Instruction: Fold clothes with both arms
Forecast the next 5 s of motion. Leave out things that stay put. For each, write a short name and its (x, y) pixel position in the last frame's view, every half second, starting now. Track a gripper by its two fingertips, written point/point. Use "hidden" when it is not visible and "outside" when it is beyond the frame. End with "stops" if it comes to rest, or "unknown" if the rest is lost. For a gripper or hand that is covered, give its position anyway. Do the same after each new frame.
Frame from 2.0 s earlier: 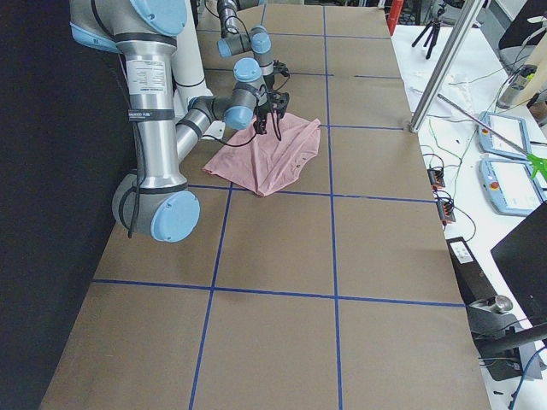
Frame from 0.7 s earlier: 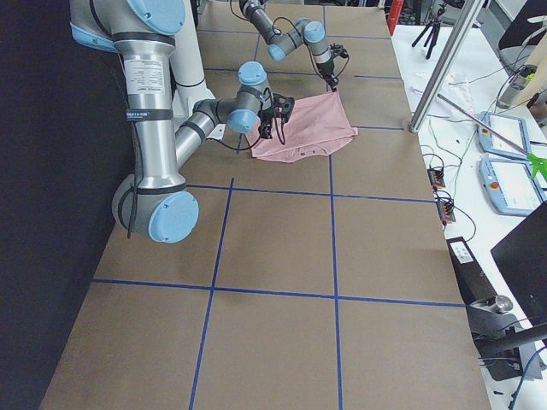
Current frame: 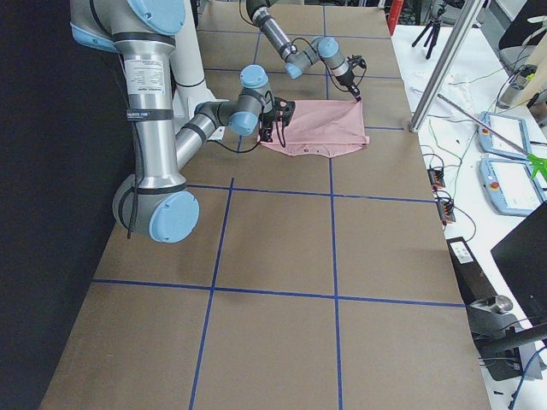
robot's left gripper: (359, 100)/(359, 100) (361, 96)/(364, 100) (343, 91)/(350, 96) (300, 84)/(309, 90) (266, 93)/(276, 100) (261, 96)/(271, 104) (263, 99)/(269, 104) (266, 102)/(266, 102) stops
robot's right gripper: (278, 122)/(271, 141) (278, 122)/(271, 141) (279, 121)/(272, 140) (280, 123)/(273, 142) (280, 122)/(273, 141) (280, 122)/(273, 141) (281, 121)/(274, 140) (281, 122)/(274, 141) (280, 125)/(272, 143) (277, 127)/(268, 142) (273, 132)/(264, 146)

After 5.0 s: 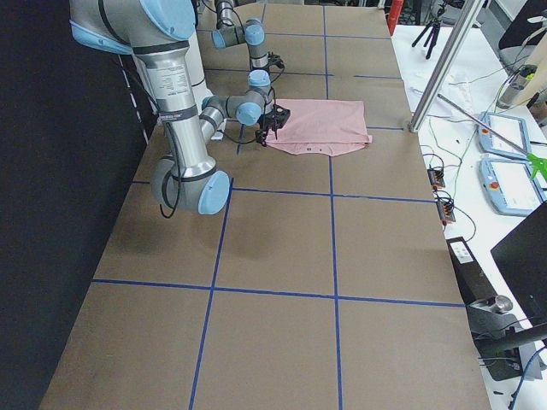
pink shirt: (318, 127) (318, 127) (318, 127) (318, 127) (318, 127) (318, 127) (318, 127) (318, 127) (315, 126) (308, 124) (301, 122)
robot's left gripper: (267, 99)/(267, 100) (267, 100)/(267, 100) (267, 100)/(267, 100) (267, 100)/(267, 100) (267, 100)/(267, 100) (267, 100)/(267, 100) (267, 100)/(267, 101) (267, 100)/(267, 101) (267, 100)/(267, 100) (261, 98)/(261, 98) (247, 85)/(247, 85)
robot's right gripper: (273, 132)/(264, 146) (273, 134)/(264, 147) (272, 136)/(264, 148) (270, 140)/(267, 144) (270, 139)/(266, 145) (270, 138)/(266, 145) (271, 140)/(266, 146) (268, 143)/(268, 143) (269, 140)/(269, 140) (268, 134)/(267, 135) (255, 128)/(255, 128)

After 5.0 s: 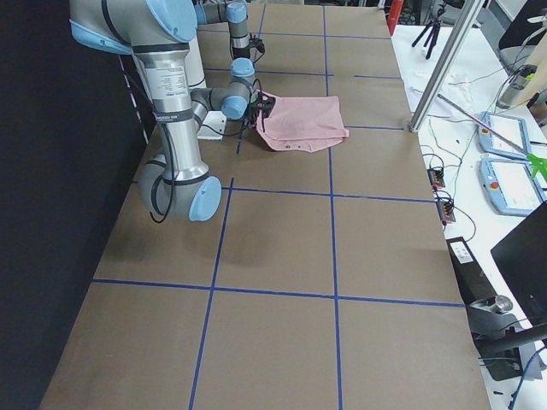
pink shirt: (301, 122) (303, 123) (309, 124) (315, 125) (318, 125) stops
robot's left gripper: (246, 85)/(246, 85) (258, 83)/(258, 83) (276, 85)/(276, 85) (317, 84)/(318, 84) (343, 82)/(346, 85) (343, 75)/(352, 81) (353, 46)/(358, 53) (348, 16)/(347, 25) outside/(329, 5) outside/(320, 2) outside/(311, 5)
robot's right gripper: (254, 127)/(254, 128) (262, 123)/(262, 123) (284, 120)/(284, 120) (322, 124)/(321, 125) (359, 125)/(355, 133) (376, 123)/(370, 139) (374, 137)/(374, 154) (354, 172)/(360, 194) (325, 219)/(332, 246) (315, 236)/(320, 264) (301, 250)/(304, 279)

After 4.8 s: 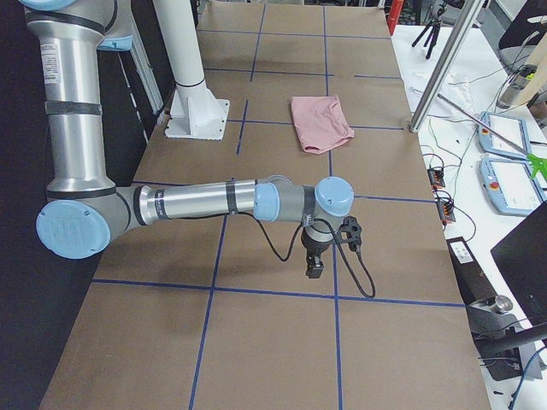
robot's right gripper: (307, 244)/(310, 272) (298, 257)/(300, 286) (298, 261)/(298, 292) (304, 260)/(305, 290) (305, 261)/(306, 292) (303, 267)/(303, 298) stops

